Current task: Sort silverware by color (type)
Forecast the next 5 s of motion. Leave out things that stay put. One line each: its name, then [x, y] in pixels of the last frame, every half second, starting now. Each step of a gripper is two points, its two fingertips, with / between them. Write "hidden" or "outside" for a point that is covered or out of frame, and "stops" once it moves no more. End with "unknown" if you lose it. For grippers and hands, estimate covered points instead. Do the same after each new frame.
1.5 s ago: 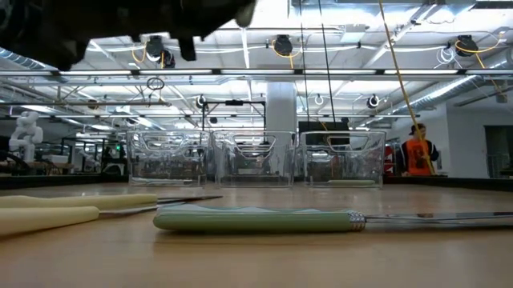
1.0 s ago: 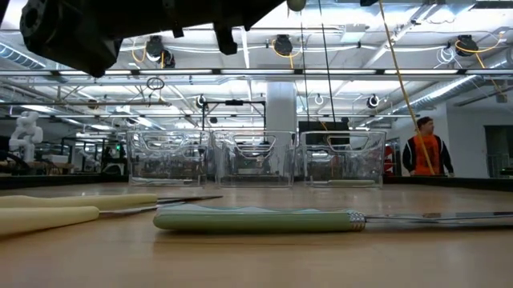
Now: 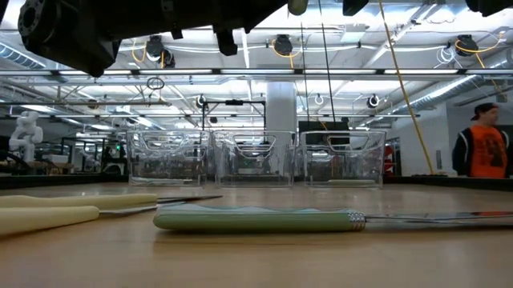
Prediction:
green-handled knife: [298, 2] [300, 4] [301, 5] [303, 6] [318, 6] [332, 6] [347, 6] [340, 47] [333, 96] [334, 137] [338, 150]
clear plastic bin: [343, 159] [343, 159] [343, 159] [343, 159] [343, 159] [343, 159] [343, 159] [343, 159] [343, 159] [349, 159] [354, 159]
robot's left gripper: outside [309, 0]/outside [310, 0]/outside [309, 3]/outside [310, 7]/[312, 3] [309, 16]/[317, 0] [305, 63]/[315, 51] [304, 76]/[314, 64] [303, 83]/[313, 73] [302, 89]/[313, 79] [302, 92]/[312, 82]
robot's right gripper: outside outside outside outside outside outside outside [343, 50]/[343, 50] [334, 109]/[334, 109] [341, 150]/[342, 150] [342, 154]/[343, 155]

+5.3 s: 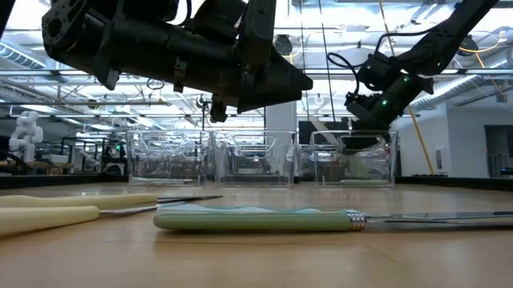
green-handled knife: [340, 150] [349, 172] [353, 182] stops
robot's left gripper: [302, 92]/[312, 83] [302, 93]/[312, 83] [297, 114]/[307, 106] [288, 125]/[297, 120] [199, 128]/[210, 127] [114, 146]/[125, 144] [27, 179]/[36, 179] [101, 192]/[112, 195] [182, 176]/[196, 177] [257, 148]/[273, 143] [251, 166]/[264, 165]
robot's right gripper: [344, 149]/[345, 150] [345, 128]/[350, 131] [387, 48]/[378, 62] [429, 44]/[404, 59] [427, 58]/[402, 72] [443, 75]/[417, 92] [478, 48]/[438, 72] [471, 50]/[433, 72] [477, 57]/[438, 78] outside/[469, 115] outside/[467, 131]

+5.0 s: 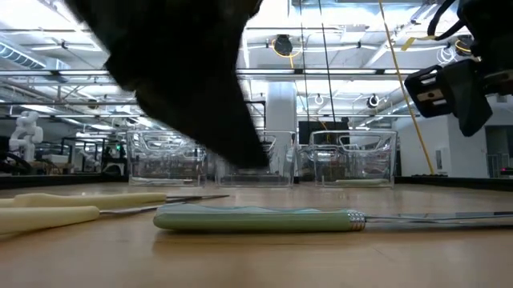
knife with white and teal handle: [333, 214] [335, 210] [337, 206] [339, 204] [339, 204] [340, 203] [331, 202] [327, 201] [341, 196] [343, 190] [361, 156]
robot's left gripper: [251, 166]/[264, 165] [249, 205]/[260, 213] [273, 193]/[289, 198] [288, 148]/[304, 149] [249, 186]/[257, 193] [238, 221]/[242, 232] [237, 234]/[238, 239] [238, 222]/[239, 227] [262, 198]/[264, 202] [264, 193]/[267, 197] [284, 157]/[288, 160]
robot's right gripper: outside/[467, 131] outside/[485, 189] [497, 184]/[442, 177] [474, 194]/[434, 185] [474, 201]/[441, 193] [476, 203]/[443, 195] [477, 204]/[443, 196] [467, 155]/[435, 152] [422, 137]/[400, 136] [406, 100]/[386, 102] [460, 47]/[435, 55]

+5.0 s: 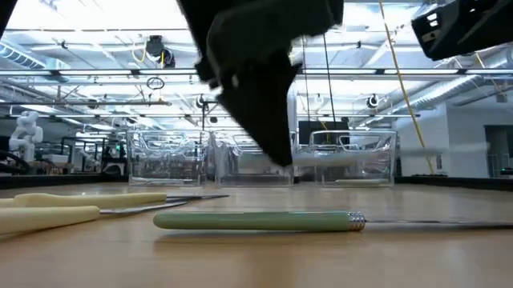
knife with white and teal handle: [361, 156] [335, 98] [277, 114] [265, 69] [266, 30] [237, 44] [204, 84] [166, 112] [167, 127] stops
robot's left gripper: [284, 157]/[288, 160] [276, 103]/[279, 106] [240, 112]/[241, 115] [225, 65]/[226, 67] [214, 33]/[216, 34] [210, 44]/[212, 46] [185, 83]/[187, 86] [152, 111]/[155, 114] [155, 129]/[158, 131] [166, 132]/[170, 134] [164, 132]/[167, 134]
robot's right gripper: [460, 47]/[435, 55] [477, 59]/[453, 67] [483, 67]/[459, 75] [488, 75]/[461, 79] [485, 72]/[458, 74] [484, 69]/[457, 72] [486, 68]/[458, 72] [472, 69]/[448, 72] [464, 62]/[441, 64] stops

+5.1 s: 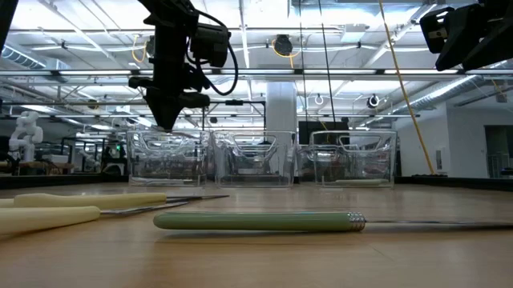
knife with white and teal handle: [168, 130] [166, 140] [166, 151] [164, 181] stops
robot's left gripper: [164, 132]/[167, 134] [163, 140]/[166, 142] [161, 140]/[167, 144] [173, 133]/[179, 137] [190, 91]/[198, 93] [194, 51]/[201, 47] [235, 12]/outside [263, 55]/[276, 37] [275, 94]/[290, 80] [296, 119]/[309, 115] [292, 156]/[301, 157]
robot's right gripper: [465, 63]/[441, 65] [465, 64]/[441, 66] [465, 65]/[442, 67] [465, 65]/[442, 67] [465, 64]/[442, 66] [482, 43]/[452, 54] outside outside outside outside [454, 232]/[420, 214]

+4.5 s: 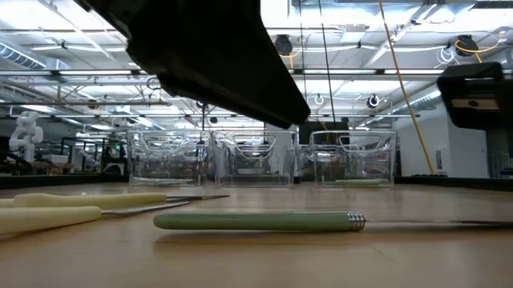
green-handled knife: [335, 222] [330, 222] [325, 222] [322, 222] [322, 222] [319, 222] [315, 224] [311, 226] [308, 226] [309, 214] [317, 207]
robot's left gripper: [296, 119]/[309, 115] [292, 156]/[301, 157] [289, 159]/[299, 160] [311, 132]/[326, 126] [296, 93]/[334, 70] [279, 155]/[310, 157] [287, 171]/[319, 172] [315, 165]/[354, 154] [309, 169]/[348, 159] [304, 173]/[341, 166] [298, 178]/[334, 173]
robot's right gripper: outside [454, 232]/[420, 214] outside/[468, 189] outside outside/[468, 198] [430, 251]/[393, 212] [425, 208]/[385, 178] [416, 210]/[377, 183] [388, 222]/[371, 210] [380, 220]/[380, 220] [397, 203]/[397, 203]

